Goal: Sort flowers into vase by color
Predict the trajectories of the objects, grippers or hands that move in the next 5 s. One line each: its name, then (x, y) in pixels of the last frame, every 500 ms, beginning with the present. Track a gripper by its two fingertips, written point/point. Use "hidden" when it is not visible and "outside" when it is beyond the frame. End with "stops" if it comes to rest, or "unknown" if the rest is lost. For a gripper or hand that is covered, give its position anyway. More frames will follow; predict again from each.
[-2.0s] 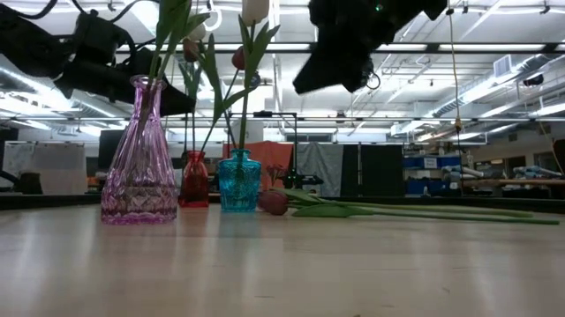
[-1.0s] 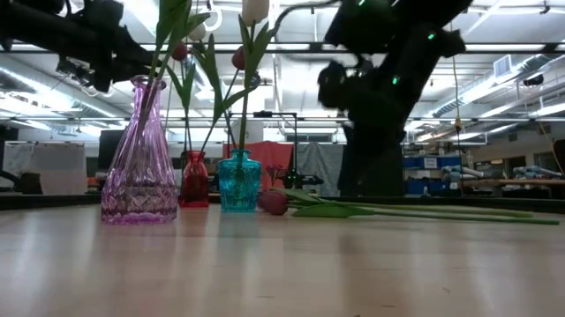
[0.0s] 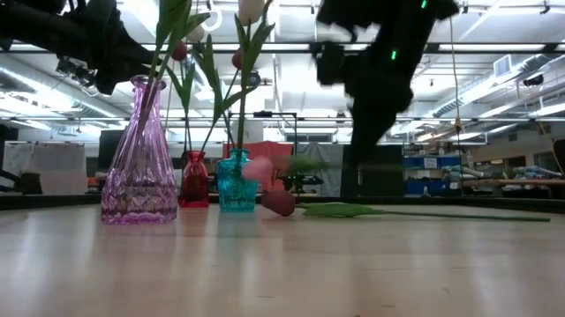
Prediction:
pink tulip: (340, 166) (339, 64) (388, 16) hidden hidden (122, 19) (126, 28) (140, 36) (149, 46) (154, 55) (154, 55)
pink glass vase: (140, 162) (140, 162) (140, 162) (140, 162) (140, 162) (140, 162) (145, 162) (156, 163) (161, 163) stops
robot's left gripper: (159, 75)/(161, 63) (159, 58)/(154, 41) (155, 38)/(144, 17) (159, 32)/(149, 12) (159, 34)/(149, 14) (158, 39)/(149, 19) (155, 37)/(145, 15) (154, 40)/(144, 18) stops
robot's right gripper: (352, 170)/(352, 170) (356, 56)/(356, 56) outside outside outside outside outside outside outside outside (314, 16)/(320, 31)

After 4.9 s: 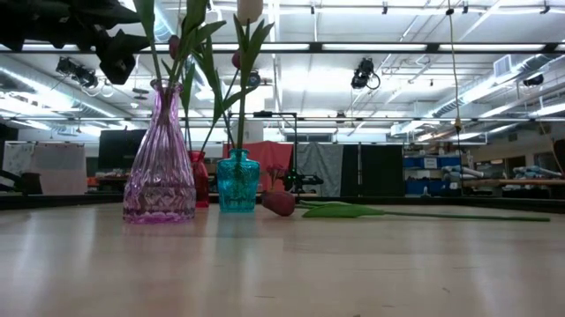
red tulip: (371, 211) (371, 211) (371, 211) (368, 206) (344, 110) (362, 19) hidden hidden hidden hidden hidden
robot's left gripper: (153, 42)/(142, 20) (153, 43)/(142, 21) (153, 47)/(142, 25) (154, 47)/(144, 27) (152, 29)/(141, 6) outside outside outside outside outside outside
robot's right gripper: outside (371, 164)/(375, 162) (385, 205)/(385, 202) (386, 218)/(386, 217) (339, 94)/(339, 94) outside outside outside outside outside outside

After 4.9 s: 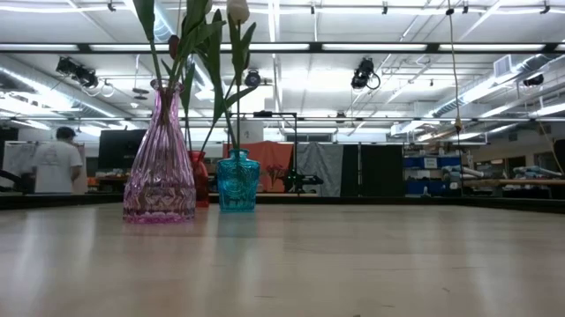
red tulip: hidden (162, 13) (179, 36) (196, 59) (204, 77) (205, 90) (208, 104) (212, 105) stops
robot's left gripper: outside outside (190, 35)/(190, 34) (205, 64)/(205, 64) (215, 82)/(215, 81) (216, 101)/(216, 100) (210, 126)/(214, 124) (197, 107)/(201, 102) (192, 96)/(195, 90) (173, 57)/(171, 49) (160, 57)/(153, 46)
robot's right gripper: outside outside outside outside outside outside outside outside outside/(376, 11) (423, 22)/(420, 33) (429, 41)/(426, 51)

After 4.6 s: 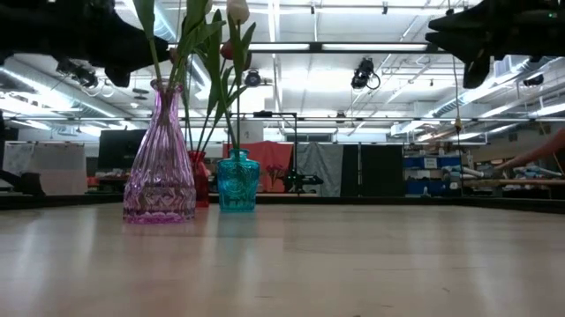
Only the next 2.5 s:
robot's left gripper: (171, 54)/(168, 45) (158, 53)/(151, 42) stops
robot's right gripper: (426, 26)/(423, 37) (429, 46)/(427, 56) (428, 56)/(429, 63) stops

